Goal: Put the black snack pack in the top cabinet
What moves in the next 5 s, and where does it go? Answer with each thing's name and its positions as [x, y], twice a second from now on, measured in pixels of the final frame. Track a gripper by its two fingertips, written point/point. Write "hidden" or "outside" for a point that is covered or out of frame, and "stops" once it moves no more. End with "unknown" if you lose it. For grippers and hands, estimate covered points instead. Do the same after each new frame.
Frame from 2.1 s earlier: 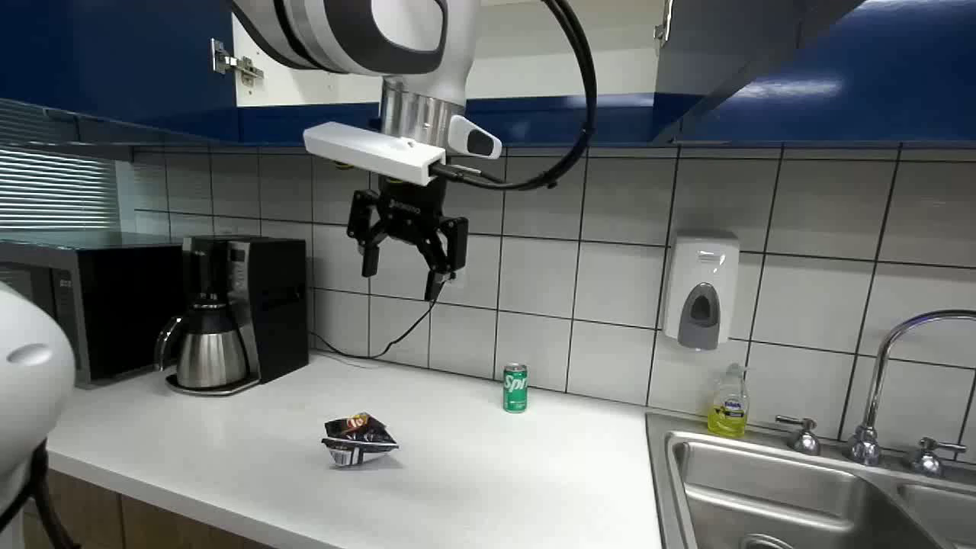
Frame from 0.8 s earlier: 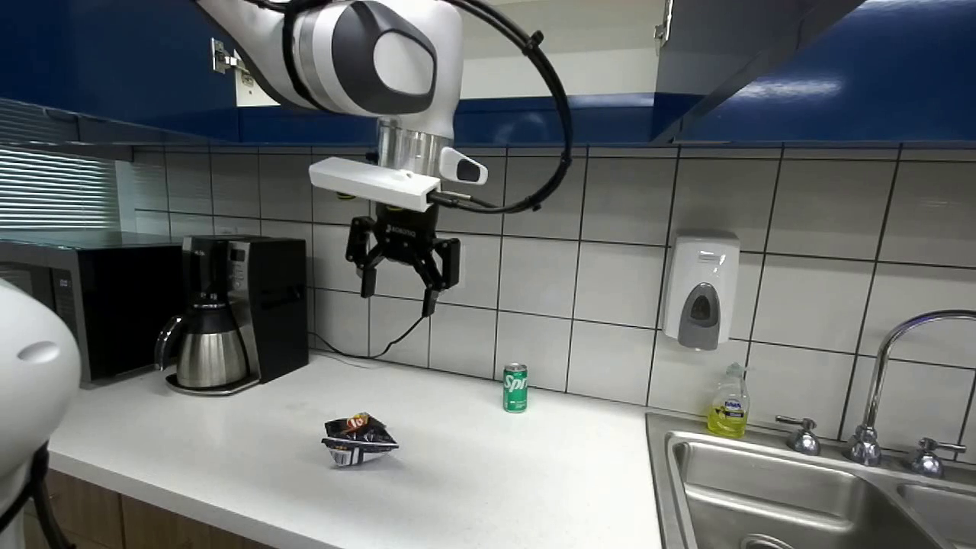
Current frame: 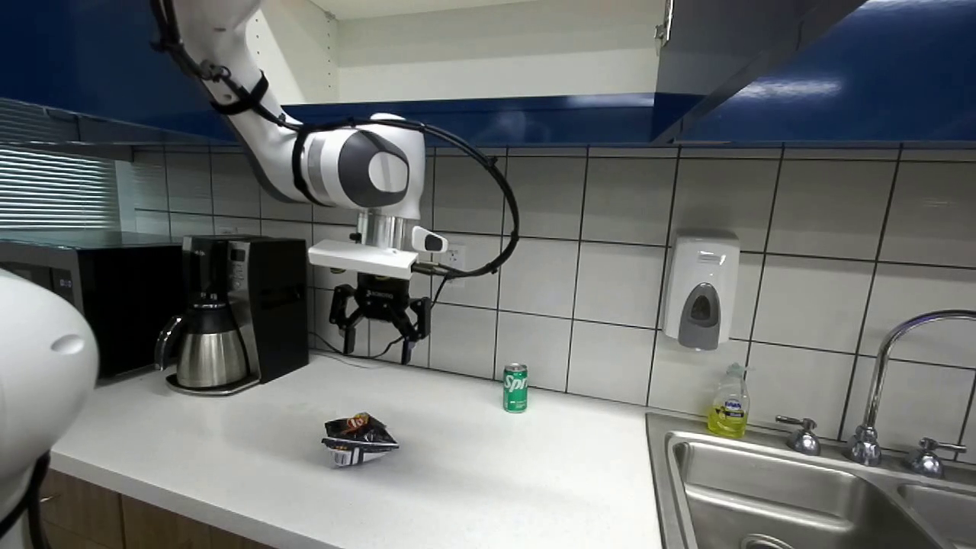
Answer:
gripper: [405, 362]/[351, 354] [397, 397]/[344, 390] [392, 410]/[338, 405] [390, 419]/[337, 418] [400, 417]/[348, 419] [397, 411]/[348, 414] [395, 408]/[347, 412] [395, 408]/[347, 412] [393, 413]/[346, 417] [391, 416]/[344, 421] [387, 425]/[346, 429]

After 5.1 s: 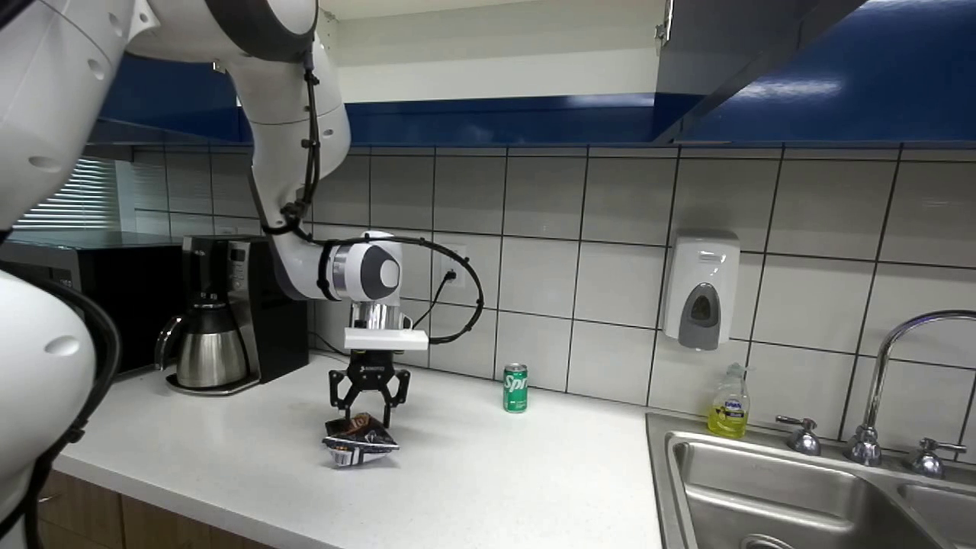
black snack pack: [358, 439] [357, 441] [354, 442] [353, 438] [346, 421] [342, 407] [341, 385] [339, 326] [336, 266] [331, 213] [327, 153]
gripper: [385, 426]/[348, 430] [371, 431]/[363, 432] [367, 433]/[367, 433] [365, 429]/[365, 429] [360, 408]/[359, 408] [354, 399]/[353, 399] [349, 384]/[349, 384] [345, 322]/[345, 322] [341, 256]/[340, 256] [335, 206]/[334, 206] [328, 146]/[328, 146]

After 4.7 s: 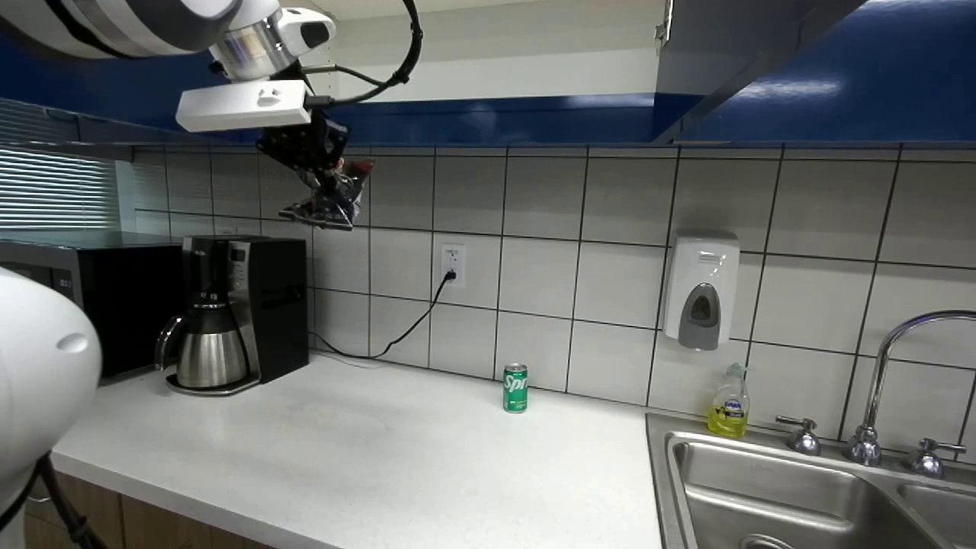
black snack pack: [329, 195] [326, 131] [335, 84] [369, 73] [396, 69] [413, 74] [429, 85] [444, 93] stops
gripper: [332, 188]/[332, 188] [327, 122]/[326, 122] [334, 70]/[334, 70] [375, 65]/[374, 65] [401, 62]/[400, 62] [416, 69]/[416, 69] [429, 82]/[426, 82] [442, 75]/[415, 76] [445, 66]/[405, 67] [430, 63]/[387, 61] [406, 56]/[357, 53]

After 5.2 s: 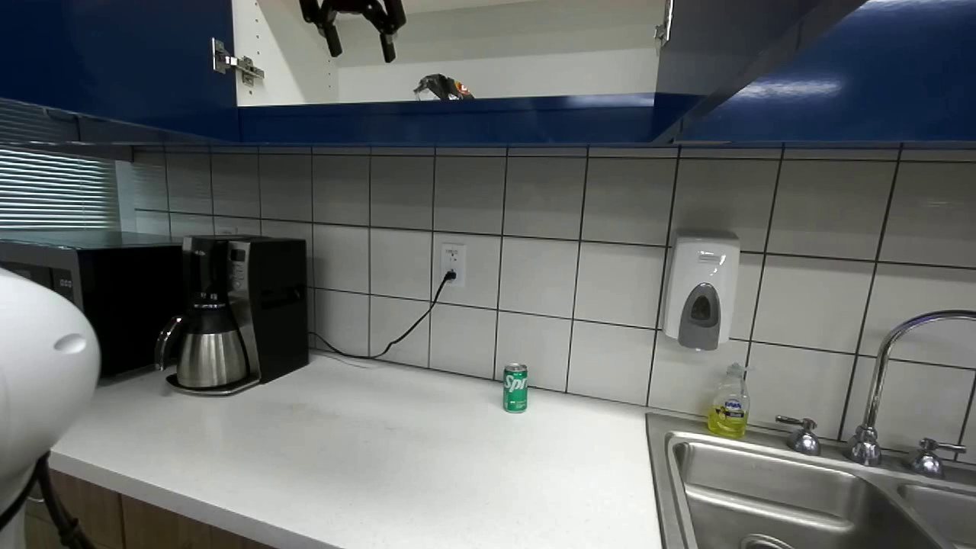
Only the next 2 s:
gripper: [391, 59]/[341, 56] [375, 100]/[321, 96] [370, 188]/[316, 183] [351, 274]/[295, 267] [335, 342]/[276, 333]

